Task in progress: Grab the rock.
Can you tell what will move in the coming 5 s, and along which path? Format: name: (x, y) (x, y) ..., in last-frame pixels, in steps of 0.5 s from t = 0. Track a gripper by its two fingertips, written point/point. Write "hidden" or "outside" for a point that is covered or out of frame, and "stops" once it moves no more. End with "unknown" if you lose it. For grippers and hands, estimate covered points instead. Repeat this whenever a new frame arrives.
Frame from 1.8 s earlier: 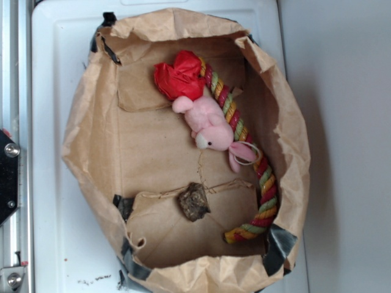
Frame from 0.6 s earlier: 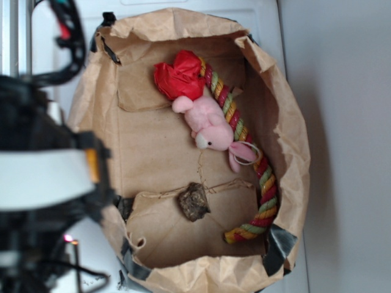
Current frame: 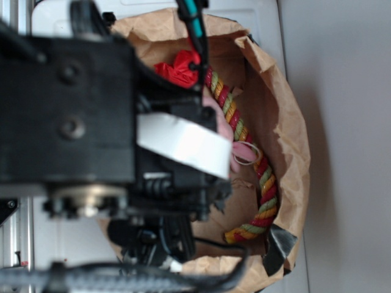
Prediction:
black robot gripper: (171, 119)/(156, 223) (176, 124)/(162, 220) (180, 128)/(168, 217) (181, 128)/(169, 215) (182, 127)/(171, 214) (184, 129)/(175, 211) (181, 135)/(174, 213) (171, 145)/(163, 221) (167, 155)/(158, 231) (176, 164)/(165, 238) (186, 169)/(174, 239)

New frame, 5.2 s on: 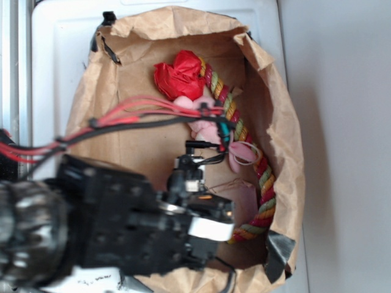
black robot gripper: (191, 171)/(178, 239) (198, 170)/(187, 237) (200, 169)/(189, 236) (210, 181)/(199, 243) (209, 200)/(203, 231) (209, 184)/(201, 235) (206, 169)/(200, 233) (198, 167)/(195, 231) (198, 162)/(195, 228) (196, 162)/(192, 227) (191, 164)/(186, 228)

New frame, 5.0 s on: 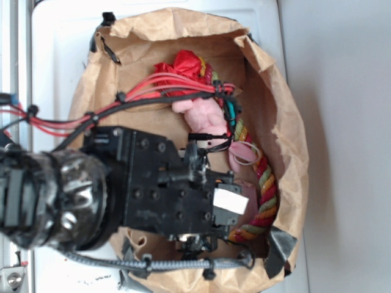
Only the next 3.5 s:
dark brown rock: hidden hidden hidden hidden hidden hidden (202, 142) (197, 119)
black robot gripper: (191, 164)/(186, 228) (191, 169)/(186, 227) (195, 185)/(190, 218) (193, 185)/(188, 217) (193, 168)/(189, 203) (206, 136)/(203, 175) (206, 119)/(203, 164) (202, 94)/(201, 144)

